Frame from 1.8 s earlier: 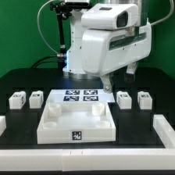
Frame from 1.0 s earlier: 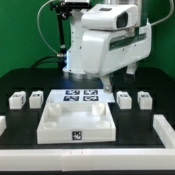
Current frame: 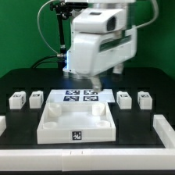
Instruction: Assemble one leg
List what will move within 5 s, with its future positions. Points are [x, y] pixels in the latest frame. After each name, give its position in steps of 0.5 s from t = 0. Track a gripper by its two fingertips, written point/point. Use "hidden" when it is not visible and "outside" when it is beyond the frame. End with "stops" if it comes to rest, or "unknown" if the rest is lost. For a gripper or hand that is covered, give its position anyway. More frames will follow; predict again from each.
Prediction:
white square tabletop: [77, 123] [77, 123] [77, 123] [77, 123] [76, 126] [75, 126] [105, 132] [121, 134] [125, 134] stops
robot gripper: [98, 92]/[116, 81] [82, 103]/[81, 90] [77, 115]/[76, 102] [76, 112]/[75, 105] [75, 111]/[75, 108] [74, 111]/[74, 108] [100, 117]/[100, 114] [116, 119]/[115, 116] [120, 121]/[118, 114] [118, 125]/[116, 110] [117, 120]/[115, 106]

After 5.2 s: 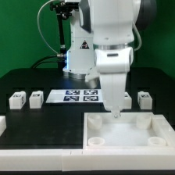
white table leg with tags: [145, 100] [145, 100] [145, 100] [145, 100] [145, 100] [145, 100] [145, 100] [147, 100] [148, 100] [144, 84] [147, 84]
robot gripper: [116, 118]/[115, 104] [121, 106]/[138, 95] [127, 95]/[159, 88] [134, 93]/[167, 88] [134, 97]/[164, 94] [135, 101]/[162, 99] [135, 104]/[161, 102] [139, 103]/[157, 102] [140, 103]/[155, 101] [137, 86]/[152, 84] [141, 84]/[158, 83]

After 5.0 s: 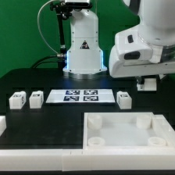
white table leg with tags: [147, 84] [149, 84] [152, 84] [155, 85] [155, 93] [160, 108] [160, 116] [160, 122] [161, 123] stops
robot gripper: [141, 84]/[158, 83] [142, 78]/[162, 75] [143, 72]/[165, 68] [144, 69]/[167, 63] [144, 77]/[167, 72] [149, 94]/[172, 88] [148, 102]/[172, 95] [147, 108]/[172, 101] [139, 110]/[173, 100] [138, 110]/[173, 100] [140, 111]/[173, 100]

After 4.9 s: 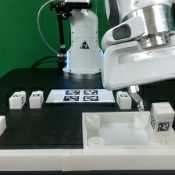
white table leg with tags: [161, 124] [161, 124] [161, 124] [159, 123] [157, 123] [158, 123] [159, 122] [162, 122] [162, 122] [162, 122] [161, 122]
robot gripper: [142, 110]/[173, 100] [134, 112]/[173, 104] [134, 117]/[173, 108] [140, 120]/[173, 112] [147, 117]/[168, 114] [148, 112]/[167, 115] [150, 107]/[166, 117] [139, 107]/[173, 127] [138, 114]/[173, 128] [145, 117]/[173, 127] [147, 115]/[173, 123]

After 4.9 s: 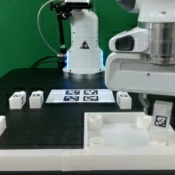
robot gripper: [147, 115]/[173, 123] [150, 115]/[166, 123] [151, 115]/[163, 124] [147, 115]/[169, 126] [141, 117]/[173, 129] [146, 119]/[173, 123] [147, 117]/[167, 124] [145, 117]/[167, 125] [143, 119]/[173, 125] [140, 120]/[173, 123] [143, 120]/[173, 122]

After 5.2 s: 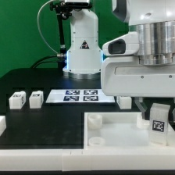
robot gripper: [146, 119]/[173, 122] [147, 117]/[165, 125] [144, 118]/[171, 126] [143, 120]/[173, 125] [144, 120]/[173, 123] [148, 119]/[168, 123] [155, 116]/[158, 127] [152, 116]/[162, 129] [147, 116]/[173, 129] [140, 122]/[173, 126] [147, 120]/[173, 126]

